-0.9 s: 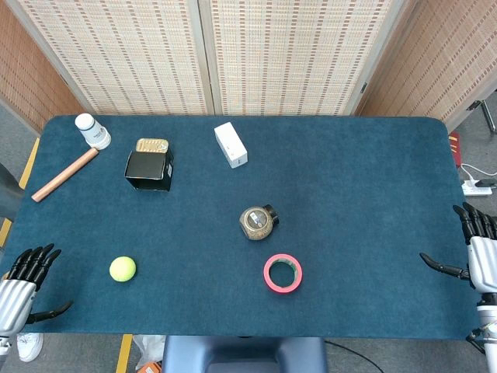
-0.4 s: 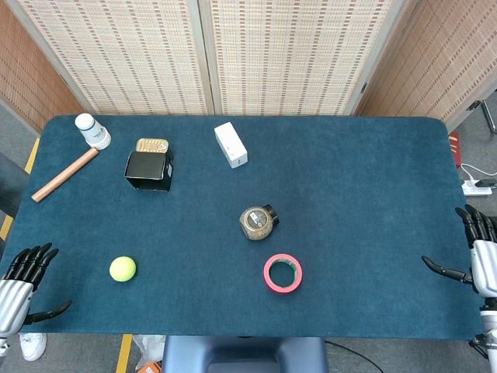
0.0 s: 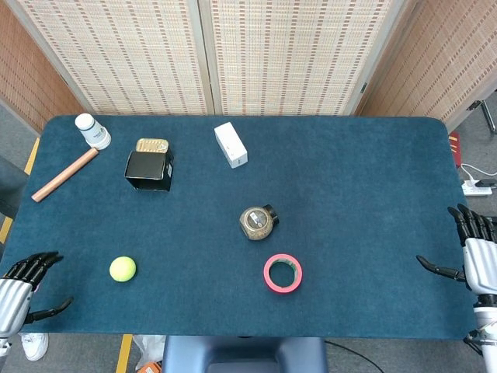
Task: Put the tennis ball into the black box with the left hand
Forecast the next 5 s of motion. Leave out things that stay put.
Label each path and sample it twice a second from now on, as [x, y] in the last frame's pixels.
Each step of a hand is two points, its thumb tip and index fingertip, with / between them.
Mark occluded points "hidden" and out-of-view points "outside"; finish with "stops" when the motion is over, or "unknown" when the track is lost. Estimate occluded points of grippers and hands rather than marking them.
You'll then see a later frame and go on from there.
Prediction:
yellow tennis ball: [123, 269] [123, 269] [123, 269] [123, 269] [123, 269] [123, 261] [123, 247] [130, 233] [132, 219] hidden [147, 184]
left robot hand: [73, 298]/[63, 257] [64, 330]/[71, 315] [101, 325]/[108, 309] [116, 315]/[120, 301] [128, 313]/[131, 301] [129, 296]/[129, 284] [132, 273]/[131, 264] [142, 256]/[140, 248] [141, 238]/[138, 231] [158, 217]/[152, 189] [161, 216]/[156, 182]

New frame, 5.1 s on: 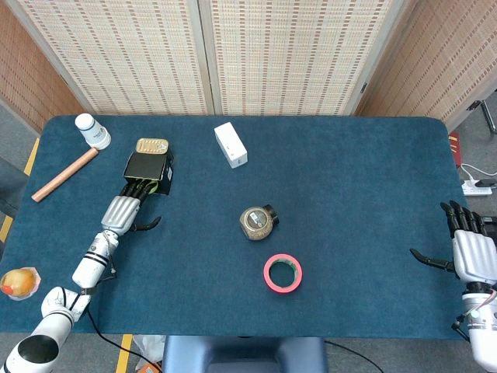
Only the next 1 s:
left robot hand: [161, 217]/[156, 183] [155, 217]/[149, 183] [127, 221]/[122, 203]

